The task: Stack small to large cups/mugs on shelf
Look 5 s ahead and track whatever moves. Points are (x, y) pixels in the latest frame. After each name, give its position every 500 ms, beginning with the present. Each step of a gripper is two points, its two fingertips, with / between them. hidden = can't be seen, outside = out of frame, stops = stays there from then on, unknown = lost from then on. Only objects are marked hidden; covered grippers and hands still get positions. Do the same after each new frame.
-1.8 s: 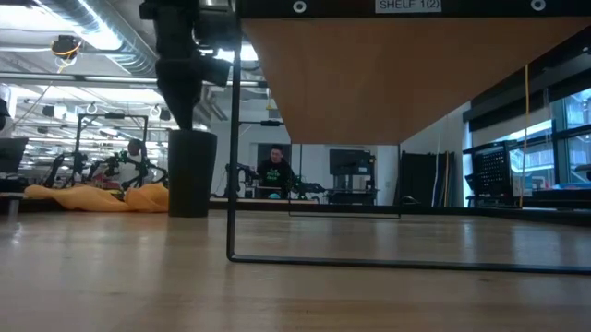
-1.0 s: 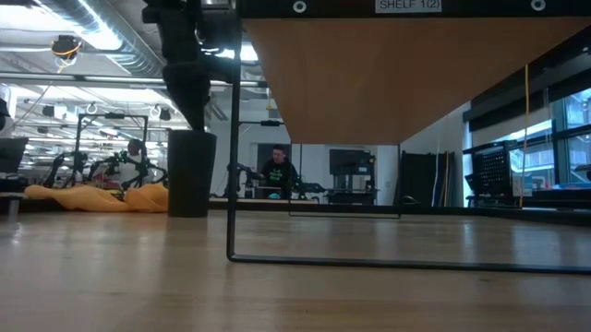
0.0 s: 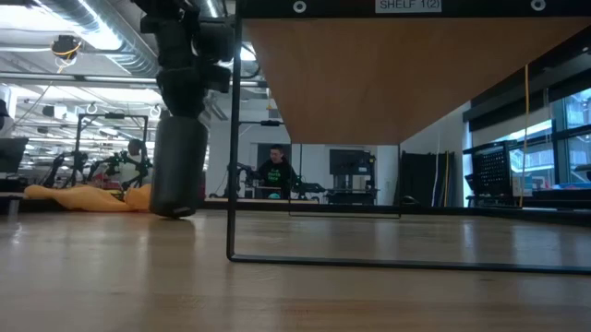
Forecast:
black cup: (178, 167) (178, 167) (177, 167) (176, 167) (176, 167) (176, 167) (176, 167) (183, 158) (202, 130) hidden hidden
robot's left gripper: (196, 143)/(195, 141) (196, 142)/(195, 141) (191, 135)/(190, 133) (185, 111)/(182, 107) (184, 116)/(180, 109) (190, 122)/(187, 116) (189, 137)/(186, 133) (188, 136)/(188, 135) (207, 108)/(207, 108) (235, 50)/(236, 50) (281, 57)/(281, 57)
robot's right gripper: (400, 28)/(408, 31) (400, 28)/(408, 31) (400, 28)/(408, 31) (402, 29)/(410, 31) (405, 31)/(413, 33) (405, 31)/(413, 33) (405, 31)/(413, 33) (405, 31)/(413, 33) (405, 31)/(413, 33) (416, 36)/(425, 39) (418, 37)/(427, 39)

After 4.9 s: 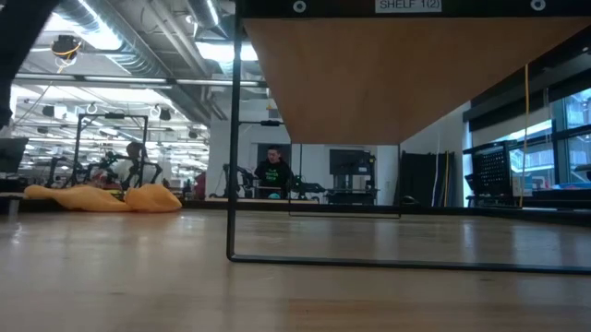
robot's left gripper: (278, 53)/(278, 53) (290, 64)/(290, 64) (307, 50)/(307, 49) (315, 65)/(316, 65) (319, 67)/(319, 67) (322, 63)/(322, 63) (326, 63)/(326, 63) (330, 74)/(330, 73) (332, 73)/(332, 72) (338, 68)/(339, 67) (343, 64)/(345, 61)
robot's right gripper: (417, 36)/(426, 39) (421, 38)/(431, 40) (404, 49)/(413, 52) (390, 31)/(394, 36) (398, 58)/(399, 59) (373, 84)/(373, 84) (375, 95)/(375, 96) stops

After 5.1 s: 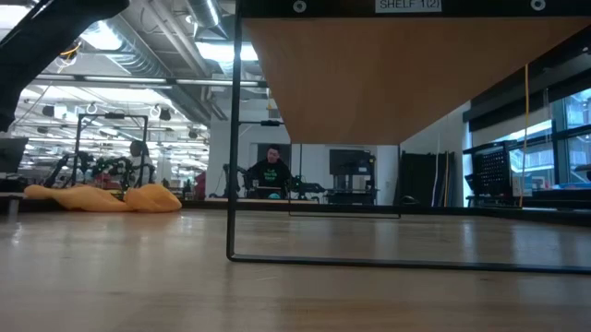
robot's left gripper: (343, 64)/(345, 61) (344, 64)/(346, 61) (339, 52)/(341, 48) (328, 41)/(330, 37) (311, 78)/(313, 75) (327, 75)/(329, 72) (311, 82)/(313, 80) (296, 4)/outside outside outside outside
robot's right gripper: (371, 94)/(371, 94) (374, 96)/(374, 96) (373, 97)/(374, 97) (408, 64)/(408, 65) (412, 64)/(413, 65) (412, 65)/(413, 65) (413, 67)/(413, 67) (394, 23)/(394, 24) outside outside outside

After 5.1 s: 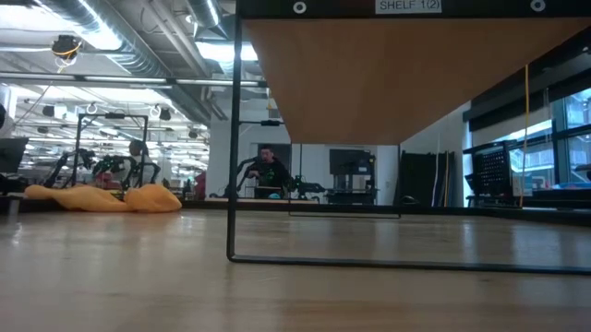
robot's left gripper: outside outside outside (159, 25)/(158, 19) (164, 64)/(163, 58) (164, 83)/(164, 78) (157, 111)/(157, 107) (147, 132)/(148, 129) stops
robot's right gripper: outside outside outside outside (497, 1)/(496, 2) (490, 31)/(489, 32) (492, 51)/(491, 52) stops

